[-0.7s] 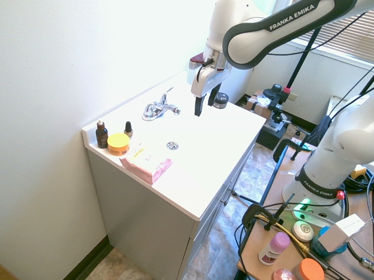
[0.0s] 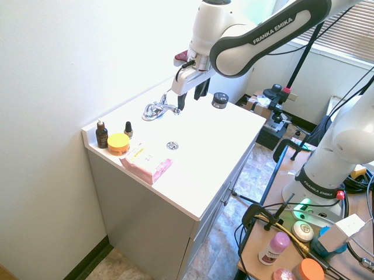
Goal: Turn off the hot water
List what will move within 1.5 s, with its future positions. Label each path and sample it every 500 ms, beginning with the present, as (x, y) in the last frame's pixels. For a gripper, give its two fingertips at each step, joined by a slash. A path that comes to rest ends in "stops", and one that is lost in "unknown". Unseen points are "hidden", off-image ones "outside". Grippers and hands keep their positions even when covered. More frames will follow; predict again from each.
robot gripper: (181, 110)/(196, 99) (170, 105)/(186, 94) (160, 108)/(176, 97) (151, 111)/(167, 100)

